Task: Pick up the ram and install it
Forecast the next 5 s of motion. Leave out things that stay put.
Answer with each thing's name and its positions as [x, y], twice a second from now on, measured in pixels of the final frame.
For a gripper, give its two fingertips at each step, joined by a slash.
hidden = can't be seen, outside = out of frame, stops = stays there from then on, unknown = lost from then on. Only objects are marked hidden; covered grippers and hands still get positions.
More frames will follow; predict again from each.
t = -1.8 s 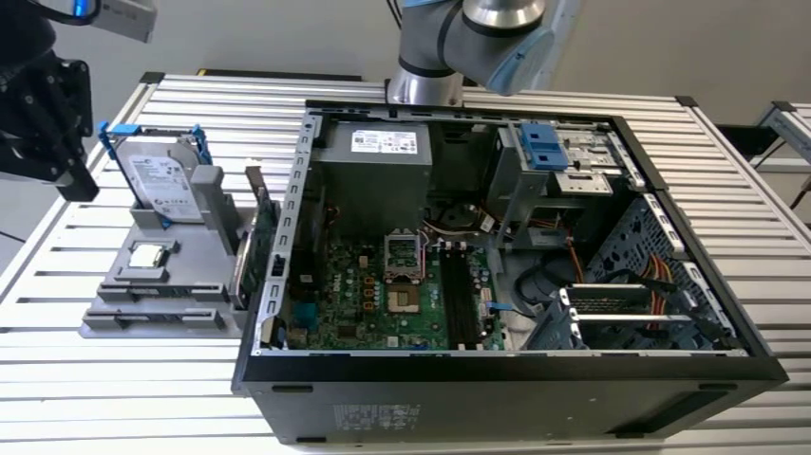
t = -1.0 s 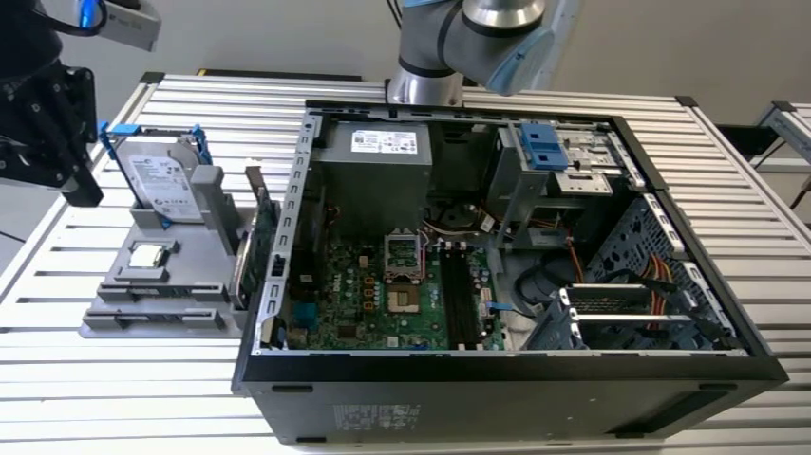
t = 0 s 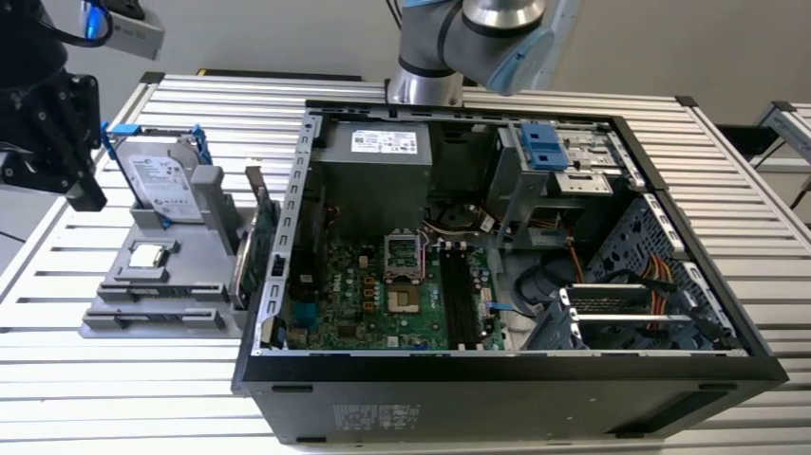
gripper: [92, 207]/[92, 207] [94, 209]/[94, 209] [96, 211]/[96, 211] [98, 212]/[98, 212] [102, 216]/[102, 216] [105, 219]/[105, 219] [108, 222]/[108, 222] [110, 225]/[110, 225] [112, 227]/[112, 227] stops

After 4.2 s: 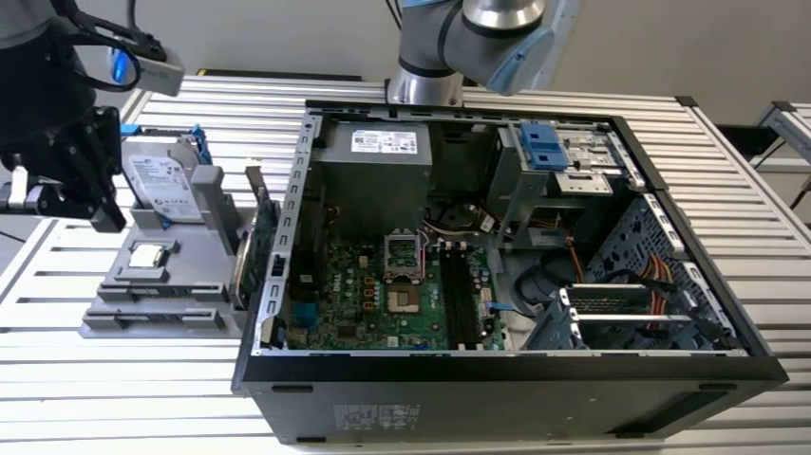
gripper: [113, 228]/[113, 228] [115, 230]/[115, 230] [116, 232]/[116, 232] [118, 234]/[118, 234] [120, 237]/[120, 237] [121, 239]/[121, 239] [123, 241]/[123, 241] [124, 243]/[124, 243] [126, 245]/[126, 245] stops

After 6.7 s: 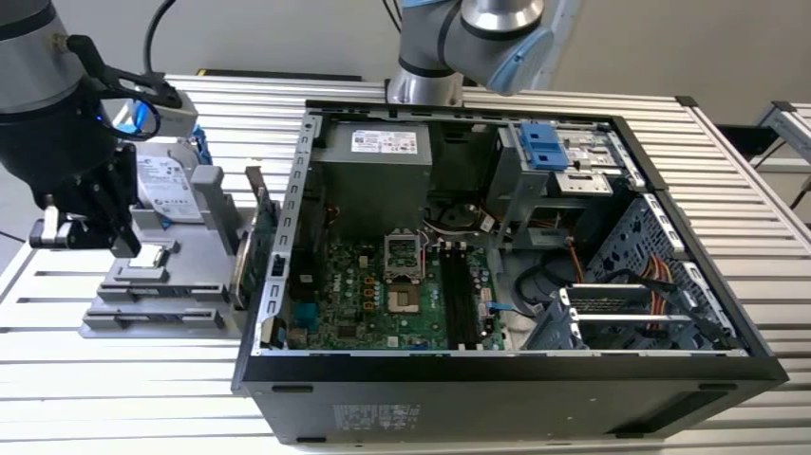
gripper: [129, 253]/[129, 253] [133, 238]/[120, 264] [140, 213]/[105, 282] [140, 213]/[105, 282] [141, 214]/[106, 283] [142, 216]/[108, 285] [144, 219]/[110, 288] [146, 222]/[112, 290] stops

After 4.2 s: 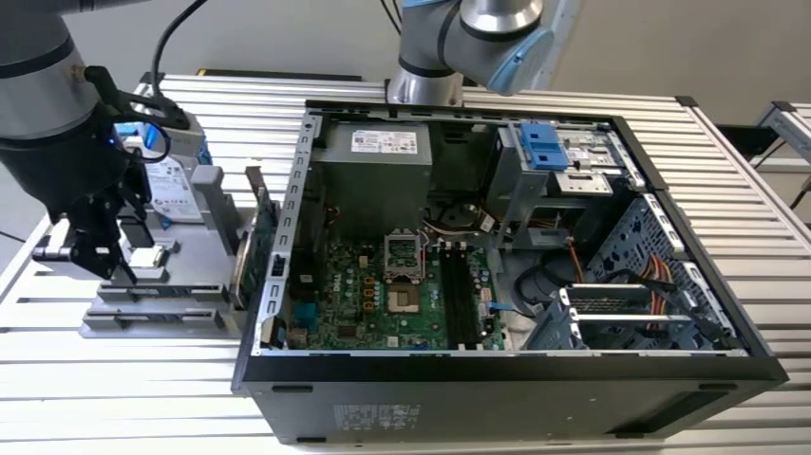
gripper: [147, 225]/[114, 293] [147, 227]/[115, 295] [147, 229]/[116, 297] [149, 232]/[118, 299] [151, 234]/[119, 302] [152, 236]/[120, 304] [154, 239]/[122, 306] [155, 242]/[123, 309] [155, 245]/[124, 313] [155, 250]/[124, 318] [156, 255]/[125, 323]

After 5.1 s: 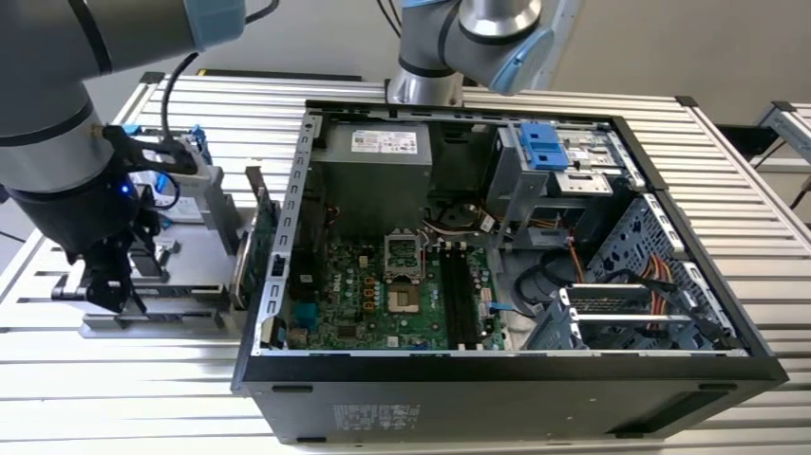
gripper: [156, 255]/[125, 324] [157, 258]/[127, 326] [159, 260]/[129, 328] [160, 263]/[131, 330] [162, 266]/[133, 333] [164, 269]/[135, 336] [166, 272]/[137, 338] [166, 275]/[138, 342] [167, 279]/[138, 347] stops

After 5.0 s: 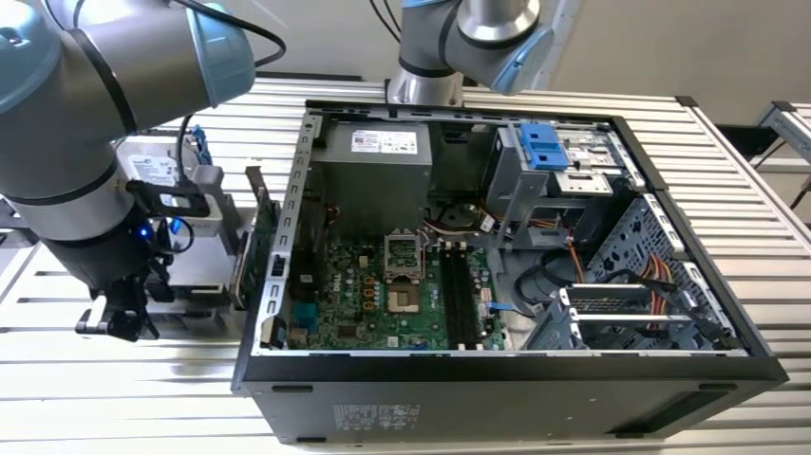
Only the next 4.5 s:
gripper: [169, 283]/[140, 350] [169, 282]/[140, 350] [170, 282]/[142, 349] [170, 283]/[143, 350] [171, 284]/[144, 351] [170, 284]/[145, 351] [170, 284]/[145, 351] [162, 321]/[162, 321] stops

